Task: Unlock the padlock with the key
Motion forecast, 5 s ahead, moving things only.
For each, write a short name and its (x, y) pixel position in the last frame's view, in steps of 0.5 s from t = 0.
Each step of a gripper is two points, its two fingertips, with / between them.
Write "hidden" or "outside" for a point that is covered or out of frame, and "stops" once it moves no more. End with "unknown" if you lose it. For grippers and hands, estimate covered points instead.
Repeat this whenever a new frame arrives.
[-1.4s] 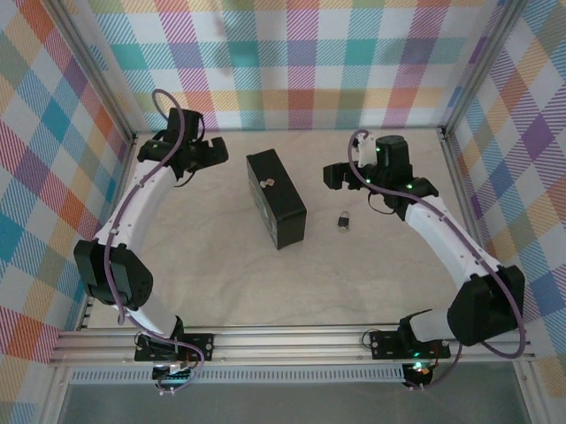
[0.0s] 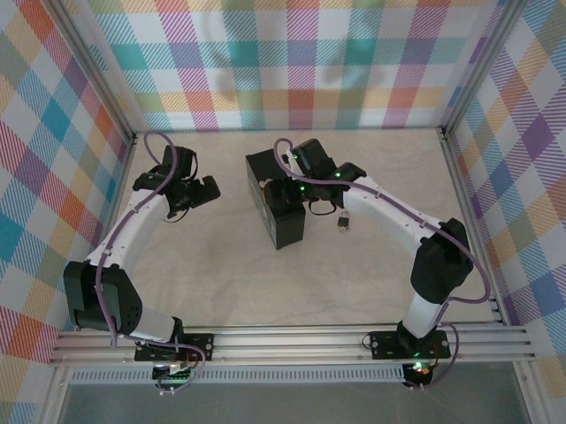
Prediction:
black tin box with Starry Night lid: (275, 199) (275, 199) (277, 199) (287, 193) (295, 188) (295, 186) (297, 187) (298, 184) (300, 179) stops
robot's left gripper: (180, 206)/(210, 192) (180, 206)/(210, 193) (183, 206)/(213, 193) (219, 206)/(247, 196) (246, 196)/(275, 187) (254, 195)/(280, 185) (252, 196)/(278, 186) (250, 194)/(275, 184) (247, 187)/(271, 177) (250, 183)/(274, 174) (236, 186)/(263, 179)
robot's right gripper: (269, 196)/(298, 189) (265, 203)/(294, 195) (268, 205)/(293, 198) (297, 191)/(316, 197) (303, 191)/(318, 202) (305, 193)/(320, 207) (307, 196)/(324, 210) (309, 192)/(326, 204) (312, 184)/(326, 198) (327, 178)/(342, 193) (336, 177)/(355, 190)

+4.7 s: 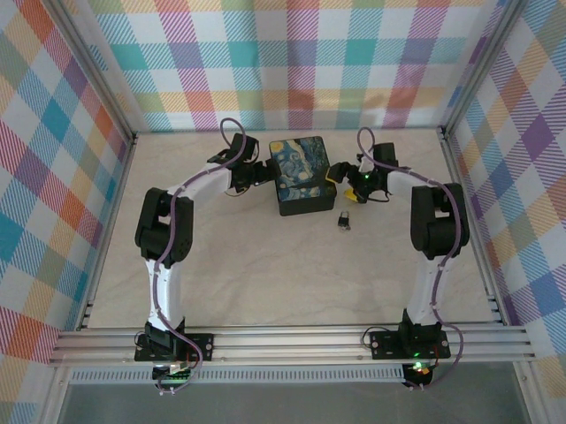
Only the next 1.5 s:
robot's left gripper: (249, 183)/(274, 174) (216, 189)/(245, 182) (166, 216)/(195, 209) (178, 216)/(207, 212)
robot's right gripper: (329, 178)/(345, 193) (346, 180)/(369, 190) (368, 202)/(398, 205) (375, 208)/(404, 209)

